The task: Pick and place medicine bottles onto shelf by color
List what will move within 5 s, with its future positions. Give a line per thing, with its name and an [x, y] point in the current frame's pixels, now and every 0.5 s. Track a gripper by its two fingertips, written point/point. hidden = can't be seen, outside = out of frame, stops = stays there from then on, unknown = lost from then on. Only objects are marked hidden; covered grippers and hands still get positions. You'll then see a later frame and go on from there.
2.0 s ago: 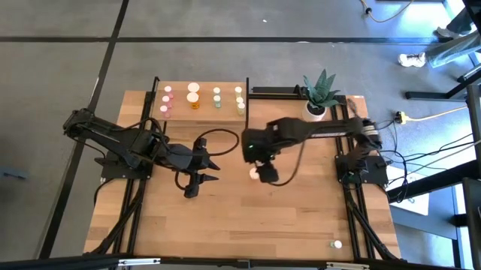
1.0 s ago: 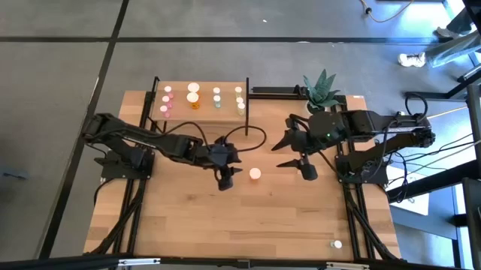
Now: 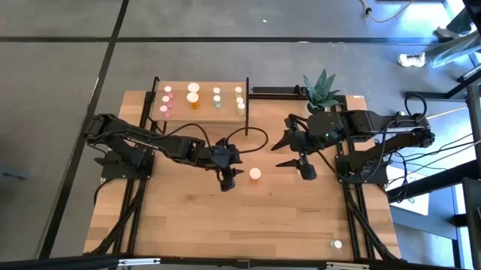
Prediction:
orange bottle with white cap: [255, 175] [255, 175] [255, 175] [255, 175] [255, 175] [254, 175] [254, 175] [248, 169] [230, 152] [204, 126] hidden
robot's left gripper: [242, 163]/[243, 171] [247, 162]/[249, 179] [251, 165]/[255, 182] [255, 166]/[259, 182] [255, 165]/[259, 181] [256, 168]/[258, 178] [255, 170]/[257, 178] [249, 166]/[252, 175] [230, 150]/[235, 158] [197, 121]/[205, 126] [190, 110]/[199, 113]
robot's right gripper: [276, 166]/[271, 151] [275, 166]/[271, 151] [275, 166]/[271, 151] [275, 166]/[271, 151] [275, 166]/[271, 150] [275, 166]/[270, 150] [275, 166]/[271, 150] [275, 160]/[273, 145] [275, 148]/[276, 134] [275, 133]/[280, 119] [275, 133]/[280, 118]

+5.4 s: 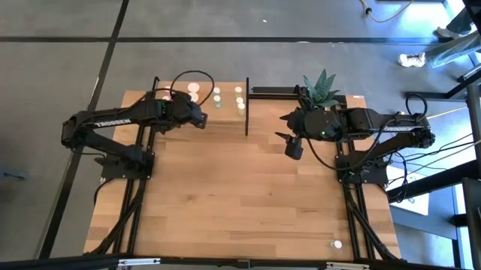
robot's left gripper: [187, 108]/[196, 111] [187, 109]/[197, 111] [188, 108]/[197, 110] [189, 108]/[198, 110] [188, 108]/[198, 109] [185, 107]/[200, 109] [181, 109]/[197, 112] [190, 126]/[201, 139] [198, 155]/[205, 171] [201, 159]/[208, 175] [208, 161]/[212, 179]
robot's right gripper: [275, 133]/[280, 118] [275, 133]/[280, 118] [275, 133]/[280, 119] [275, 133]/[280, 119] [275, 133]/[280, 119] [275, 133]/[280, 119] [275, 133]/[280, 119] [275, 133]/[280, 119] [275, 133]/[280, 119] [307, 185]/[299, 171] [344, 216]/[334, 202]

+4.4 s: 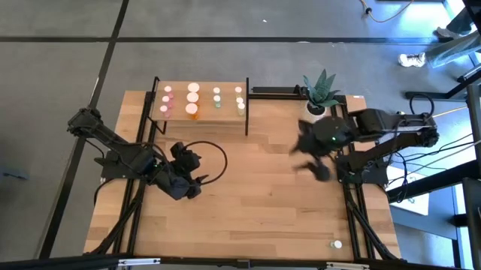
robot's left gripper: [201, 159]/[208, 175] [206, 160]/[211, 178] [209, 161]/[213, 179] [211, 164]/[214, 183] [213, 176]/[213, 195] stops
robot's right gripper: [291, 167]/[287, 152] [340, 212]/[330, 198] [350, 237]/[342, 224] [352, 238]/[345, 224] [346, 243]/[339, 229] [343, 246]/[335, 232] [344, 251]/[335, 237] [341, 250]/[333, 237] [339, 248]/[332, 236] [336, 245]/[332, 238] [328, 238]/[326, 232]

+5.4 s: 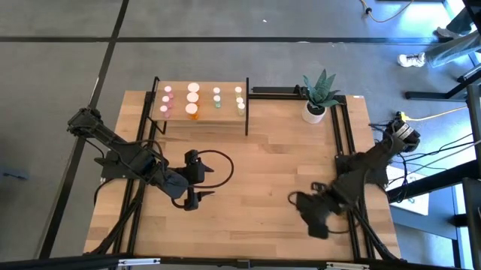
robot's left gripper: [213, 172]/[214, 192] [213, 172]/[213, 191] [213, 172]/[213, 191] [213, 172]/[213, 191] [213, 172]/[213, 191] [213, 172]/[213, 191] [212, 172]/[213, 191] [216, 173]/[217, 192] [242, 165]/[245, 182] [245, 166]/[250, 181] [247, 170]/[252, 185]
robot's right gripper: [311, 220]/[311, 213] [276, 189]/[276, 183] [253, 182]/[253, 176] [249, 180]/[249, 175] [249, 181]/[249, 176] [248, 183]/[248, 174] [249, 177]/[248, 166] [257, 174]/[256, 161] [267, 164]/[267, 150] stops

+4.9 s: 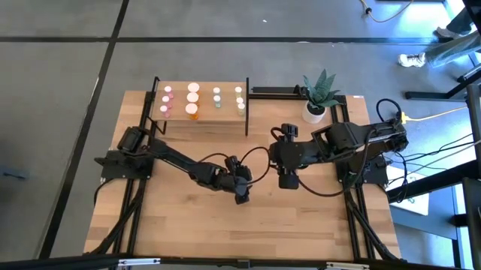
small green bottle with white cap: hidden hidden hidden hidden [247, 173] [238, 160] [224, 126] [216, 111] hidden hidden hidden
robot's left gripper: [247, 170]/[252, 185] [249, 168]/[254, 182] [250, 171]/[253, 182] [250, 173]/[252, 180] [250, 175]/[251, 180] [240, 161]/[242, 166] [226, 124]/[229, 128] [214, 109]/[218, 112] [212, 105]/[216, 108] [216, 108]/[220, 111] [215, 109]/[219, 112]
robot's right gripper: [269, 166]/[270, 151] [269, 165]/[270, 151] [269, 165]/[270, 151] [269, 166]/[270, 151] [269, 165]/[270, 151] [269, 163]/[269, 149] [268, 162]/[269, 148] [263, 155]/[266, 140] [263, 155]/[266, 140] [260, 153]/[264, 138] [259, 151]/[263, 137]

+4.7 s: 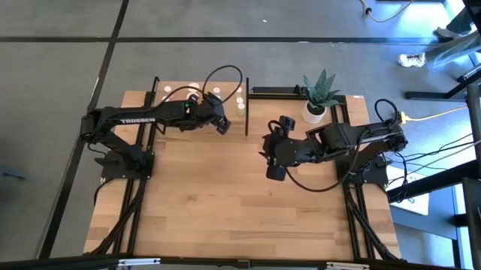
robot's left gripper: [216, 109]/[220, 112] [216, 110]/[220, 113] [216, 110]/[220, 113] [214, 108]/[219, 111] [215, 108]/[219, 111] [214, 107]/[220, 111] [213, 103]/[220, 108] [211, 106]/[216, 111] [182, 118]/[182, 119] [169, 127]/[169, 127] [167, 136]/[167, 136]
robot's right gripper: [260, 152]/[263, 138] [259, 151]/[263, 137] [259, 151]/[262, 137] [259, 151]/[262, 137] [259, 151]/[262, 137] [259, 151]/[262, 137] [259, 158]/[261, 144] [263, 145]/[265, 136] [292, 132]/[292, 131] [302, 144]/[302, 144] [316, 152]/[316, 152]

